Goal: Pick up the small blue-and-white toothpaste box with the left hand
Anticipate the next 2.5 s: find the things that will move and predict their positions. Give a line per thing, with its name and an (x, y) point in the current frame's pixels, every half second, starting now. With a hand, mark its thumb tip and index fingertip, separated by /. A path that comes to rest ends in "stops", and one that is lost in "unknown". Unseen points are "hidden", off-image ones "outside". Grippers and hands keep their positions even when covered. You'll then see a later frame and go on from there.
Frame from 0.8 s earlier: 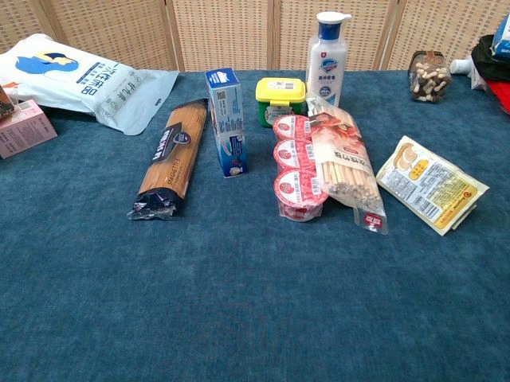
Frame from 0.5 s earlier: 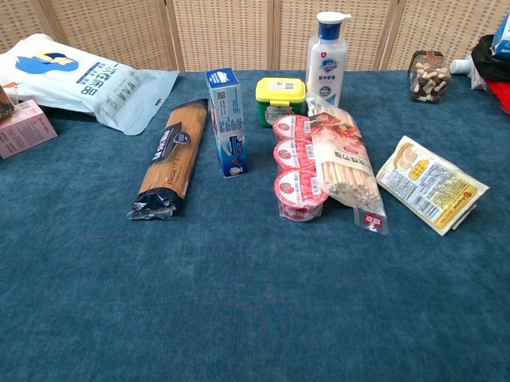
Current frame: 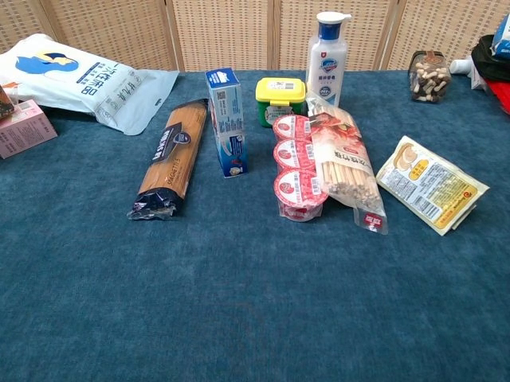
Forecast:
blue-and-white toothpaste box: (228, 123) (228, 123) (228, 123) (228, 122) (224, 103) (200, 36)
left five-fingered robot hand: outside (73, 117)/(101, 10) (169, 114)/(202, 23) (213, 123)/(237, 55) (230, 107)/(239, 52) outside

